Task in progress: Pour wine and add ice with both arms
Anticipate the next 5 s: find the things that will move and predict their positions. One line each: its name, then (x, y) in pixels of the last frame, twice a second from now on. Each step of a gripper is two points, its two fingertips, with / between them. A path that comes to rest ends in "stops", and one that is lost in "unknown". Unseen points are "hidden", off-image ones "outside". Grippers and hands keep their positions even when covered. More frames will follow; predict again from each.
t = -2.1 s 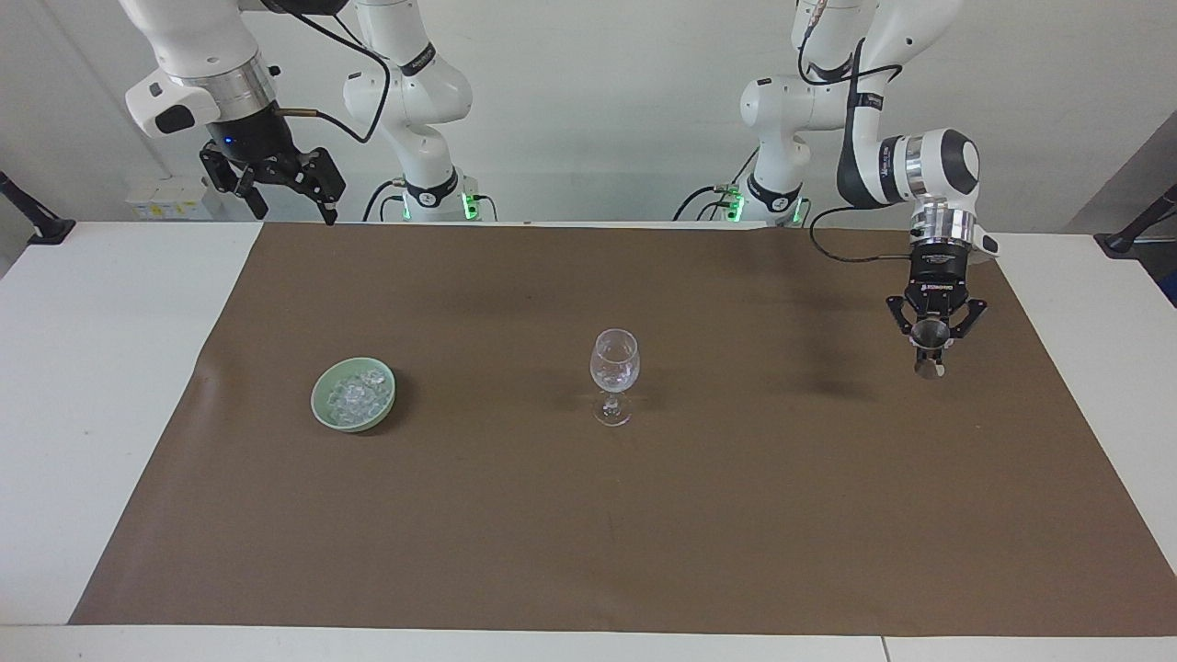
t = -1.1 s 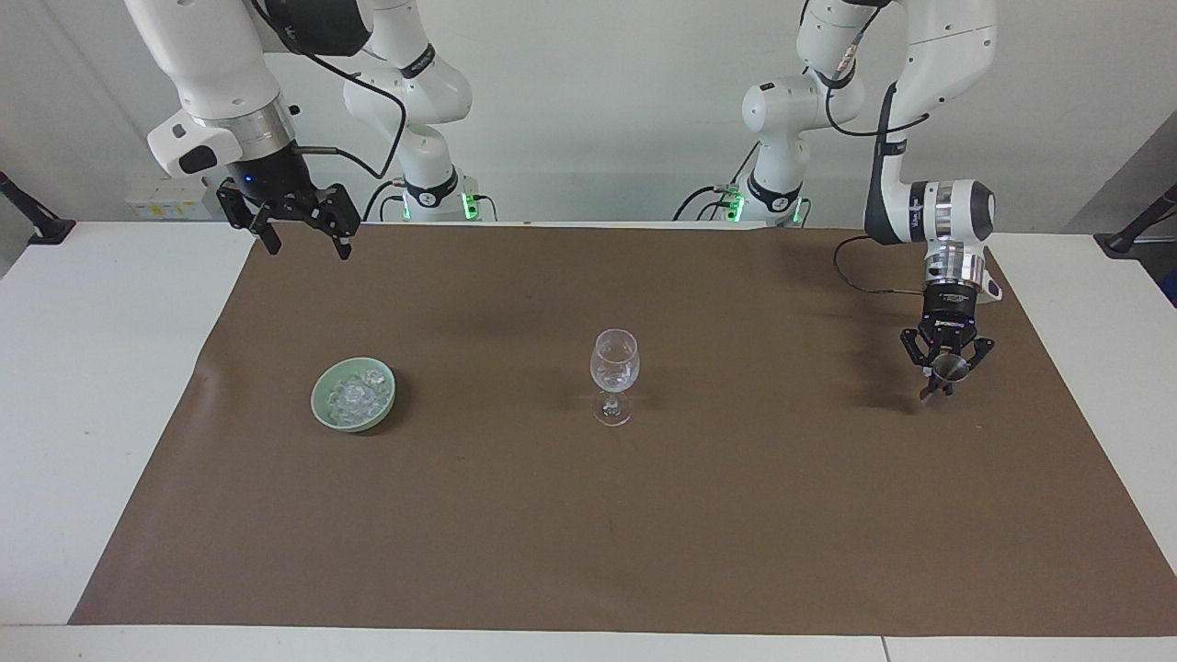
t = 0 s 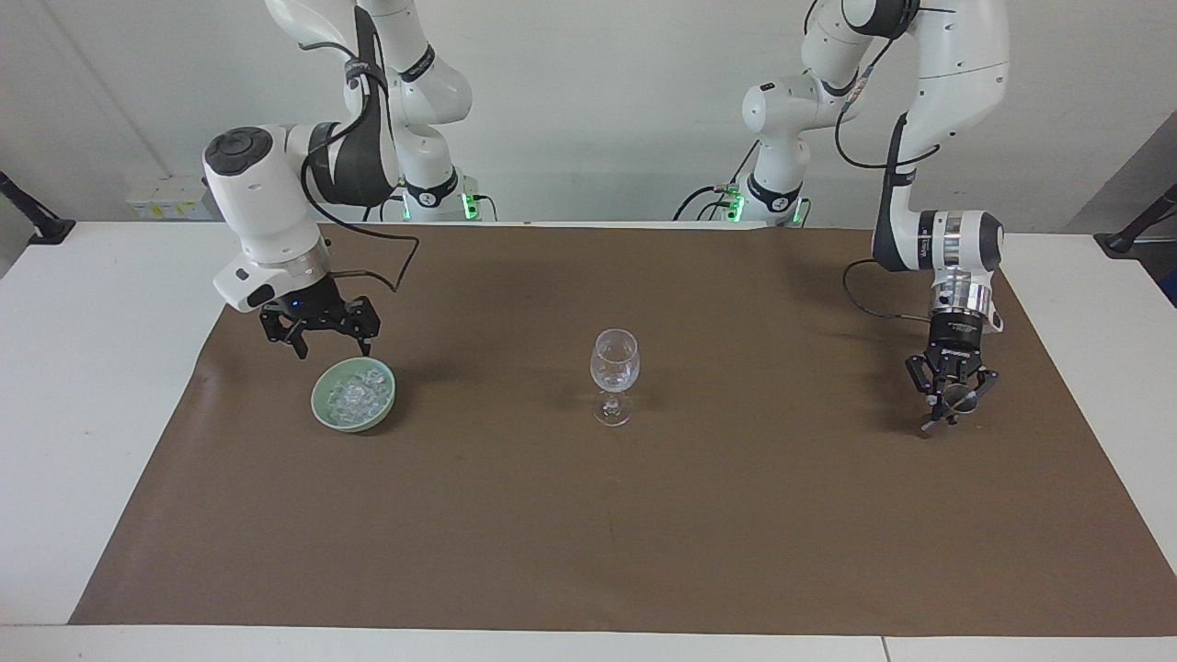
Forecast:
clear ice cube: (353, 393) (353, 393) (353, 393) (353, 393) (353, 393) (353, 393) (351, 393) (357, 380) (411, 349) (496, 325) (565, 328)
robot's left gripper: (953, 424)/(940, 421) (955, 426)/(941, 423) (954, 427)/(940, 424) (952, 428)/(938, 425) (951, 428)/(937, 425) (950, 428)/(937, 425) (949, 428)/(936, 425) (945, 429)/(932, 426) (941, 430)/(928, 426) (946, 431)/(923, 425) (960, 429)/(912, 417)
robot's right gripper: (306, 354)/(365, 351) (315, 370)/(370, 367) (317, 380)/(369, 379) (326, 389)/(370, 389) (337, 394)/(367, 394) (345, 395)/(360, 395) (345, 394)/(358, 395) (353, 378)/(366, 381) (404, 344)/(417, 347) (495, 320)/(509, 322) (562, 325)/(576, 326)

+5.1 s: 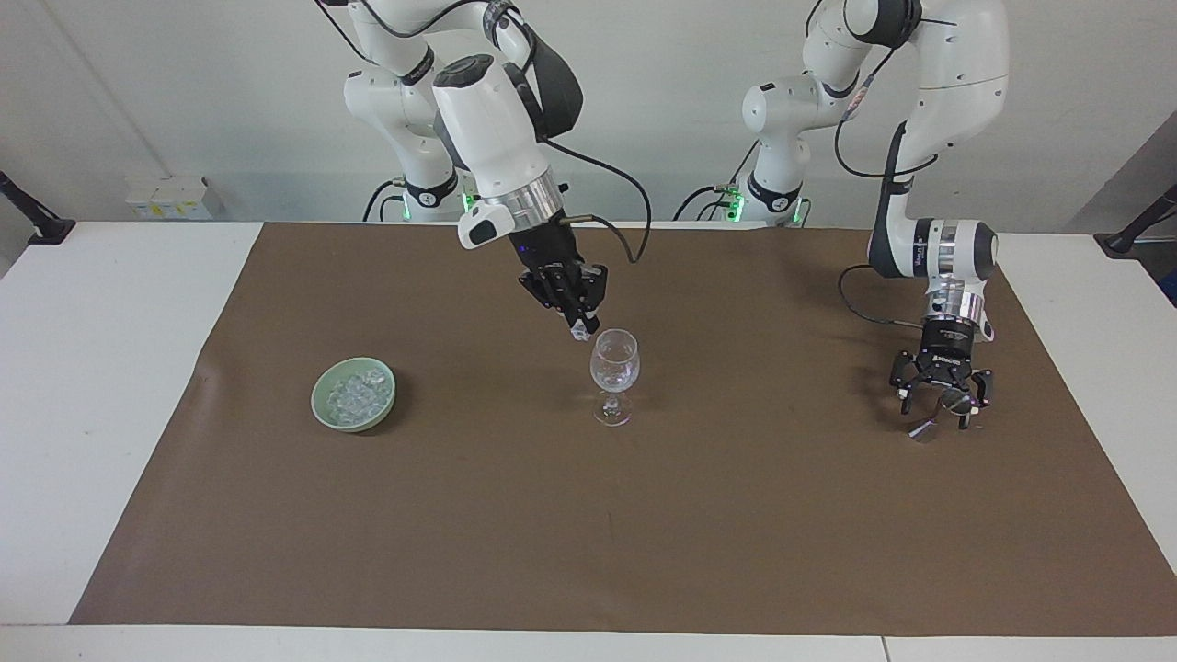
clear ice cube: (579, 331) (611, 333) (615, 341) (616, 344) (614, 368) stops
robot's left gripper: (962, 429)/(910, 416) (968, 427)/(910, 413) (984, 422)/(923, 409) (987, 414)/(924, 402) (993, 407)/(924, 395) (989, 393)/(922, 380) (971, 378)/(924, 365) (940, 358)/(934, 343) (947, 317)/(971, 299) (919, 271)/(965, 256) (920, 256)/(974, 245)
robot's right gripper: (578, 329)/(591, 330) (608, 332)/(621, 332) (615, 340)/(628, 341) (614, 341)/(628, 342) (605, 339)/(637, 341) (574, 343)/(626, 345) (478, 334)/(534, 341) (400, 311)/(457, 323) (324, 280)/(384, 292) (286, 251)/(347, 264) (282, 247)/(344, 257)

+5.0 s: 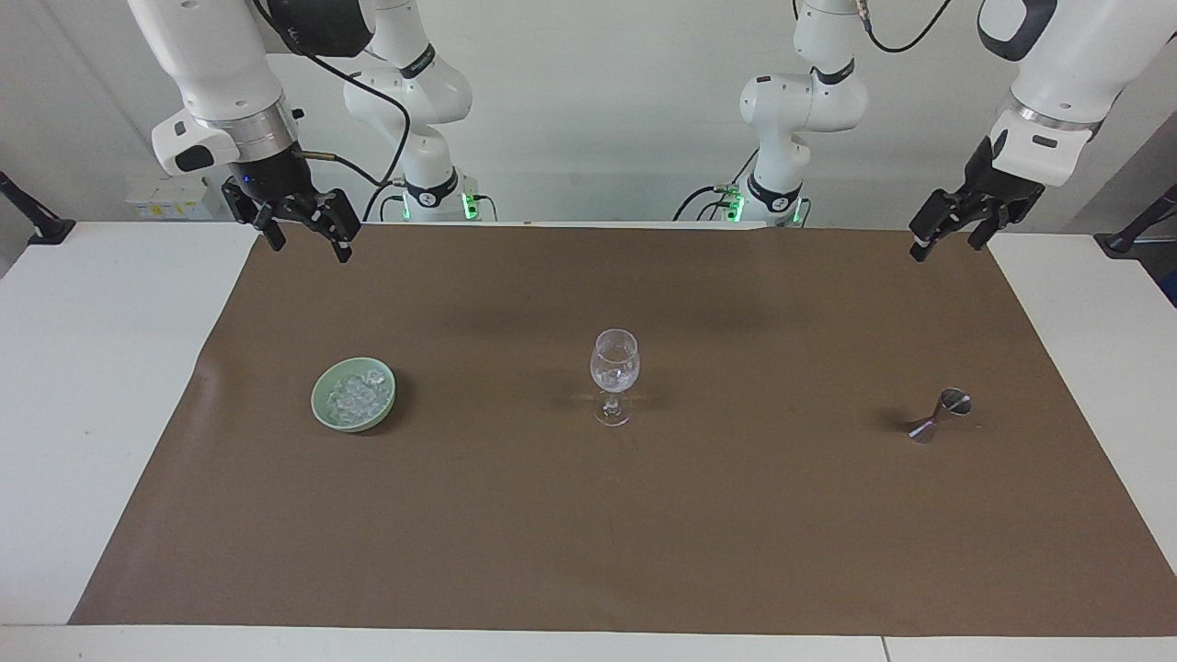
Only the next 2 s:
robot's left gripper: (920, 257)/(973, 246) (925, 248)/(979, 238) (912, 239)/(968, 229) (911, 230)/(969, 221) (912, 230)/(970, 221)

